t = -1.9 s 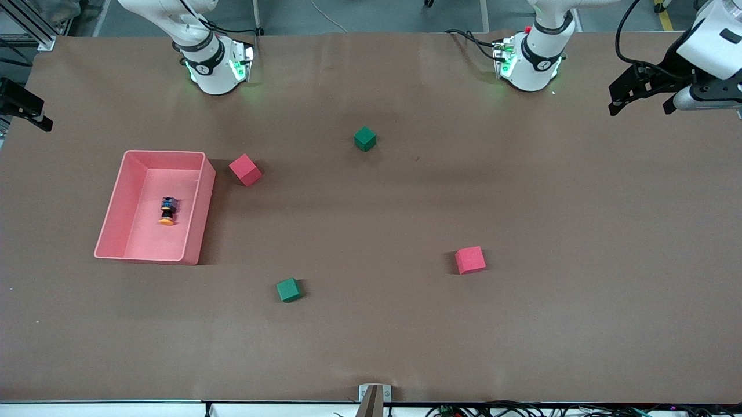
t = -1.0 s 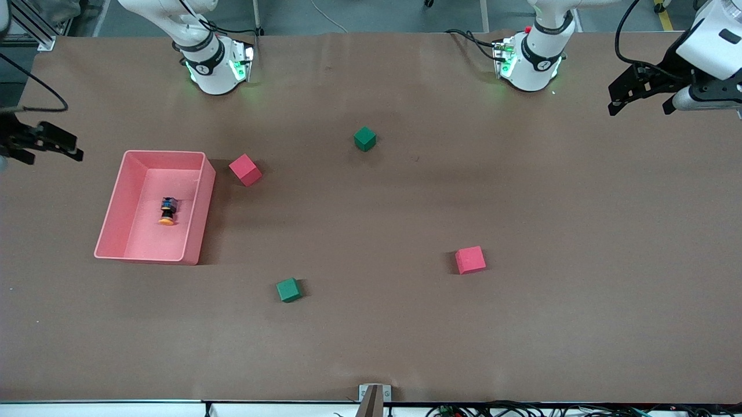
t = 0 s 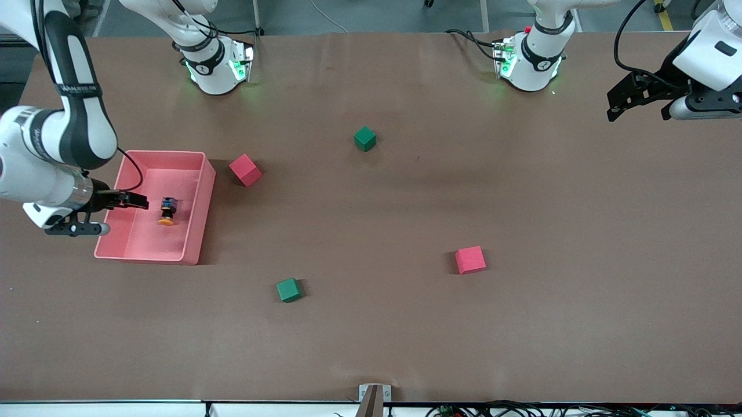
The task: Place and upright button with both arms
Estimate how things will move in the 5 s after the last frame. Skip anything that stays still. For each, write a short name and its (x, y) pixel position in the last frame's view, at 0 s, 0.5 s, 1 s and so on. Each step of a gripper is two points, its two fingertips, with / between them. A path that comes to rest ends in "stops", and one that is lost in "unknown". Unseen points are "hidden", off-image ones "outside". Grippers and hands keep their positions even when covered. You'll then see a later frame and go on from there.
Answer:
black push button with orange cap: (168, 211) (168, 211) (168, 211) (168, 211) (168, 211) (182, 205) (204, 196) (227, 187) (310, 183) (381, 183) (415, 185)
robot's left gripper: (611, 118)/(660, 117) (611, 125)/(660, 123) (610, 126)/(659, 125) (610, 126)/(659, 125) (610, 126)/(659, 125) (610, 126)/(659, 125) (611, 127)/(660, 126) (607, 138)/(655, 137) (611, 137)/(660, 136) (608, 145)/(657, 144) (603, 154)/(650, 153)
robot's right gripper: (113, 206)/(145, 206) (137, 214)/(167, 213) (146, 219)/(172, 219) (157, 221)/(171, 221) (159, 221)/(171, 221) (158, 220)/(171, 219) (131, 207)/(147, 207) (211, 197)/(227, 195) (291, 199)/(307, 198) (365, 202)/(380, 200) (394, 204)/(408, 202)

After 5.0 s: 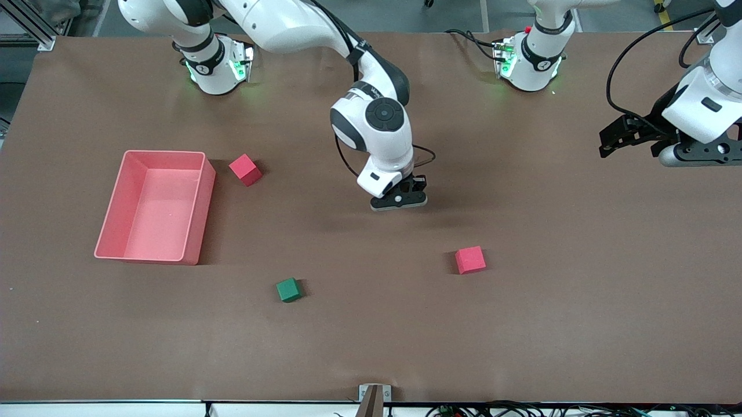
black push button with orange cap: (416, 185) (420, 192) (417, 199) hidden (405, 207) (405, 207) (405, 207) (405, 207) (405, 207) hidden hidden
robot's left gripper: (603, 154)/(650, 153) (601, 158)/(648, 157) (598, 163)/(644, 162) (597, 164)/(643, 164) (591, 173)/(636, 173) (552, 186)/(594, 187) (486, 194)/(523, 198) (430, 196)/(463, 200) (407, 208)/(438, 210) (391, 211)/(421, 213) (390, 210)/(416, 211)
robot's right gripper: (395, 204)/(409, 202) (402, 211)/(415, 210) (403, 215)/(416, 214) (397, 219)/(412, 217) (375, 226)/(408, 225) (302, 198)/(343, 202) (169, 173)/(220, 175) (44, 158)/(98, 160) outside/(40, 156) (16, 151)/(64, 152) (22, 151)/(72, 151)

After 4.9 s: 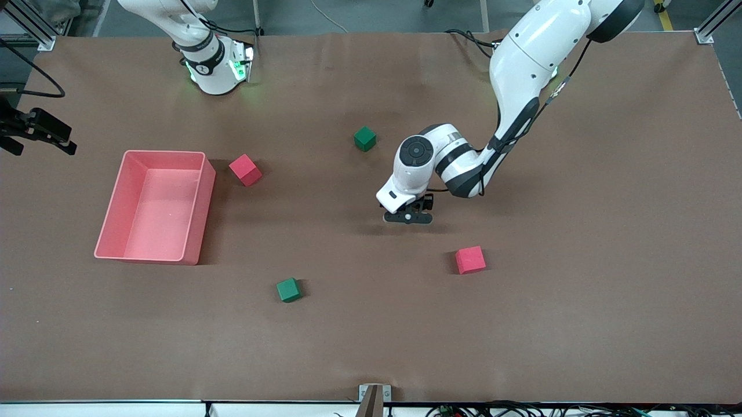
robot's left gripper: (389, 209)/(416, 211) (393, 212)/(413, 212) (398, 214)/(409, 214) (403, 219)/(413, 217) (437, 222)/(447, 216) (501, 221)/(508, 211) (569, 213)/(575, 201) (606, 225)/(607, 213) (643, 228)/(643, 217) stops

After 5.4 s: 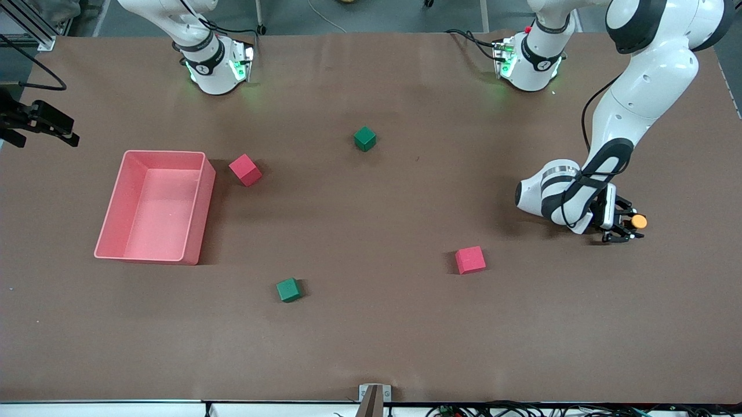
robot's left gripper: (643, 236)/(644, 218) (642, 240)/(644, 211) (651, 240)/(653, 210) (669, 245)/(673, 211) (663, 255)/(671, 218) (633, 254)/(652, 219) (597, 245)/(623, 214) (588, 229)/(622, 205) (601, 188)/(643, 182) (612, 175)/(658, 170) (623, 166)/(670, 161)

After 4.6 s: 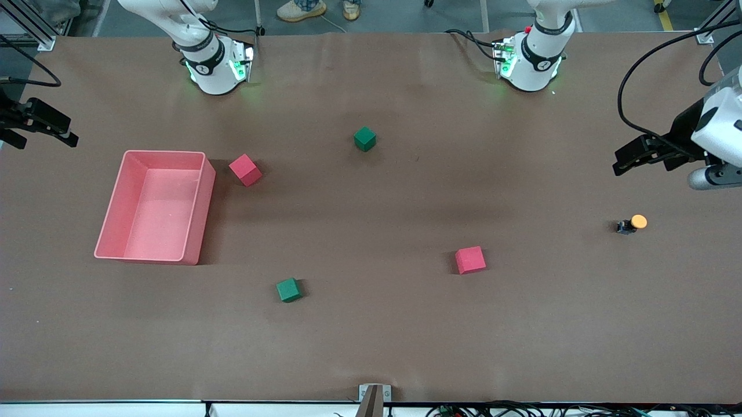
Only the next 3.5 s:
robot's left gripper: (617, 172)/(663, 167) (624, 164)/(671, 160) (633, 153)/(681, 148) (631, 138)/(679, 133) (625, 127)/(674, 125) (622, 122)/(671, 120) stops

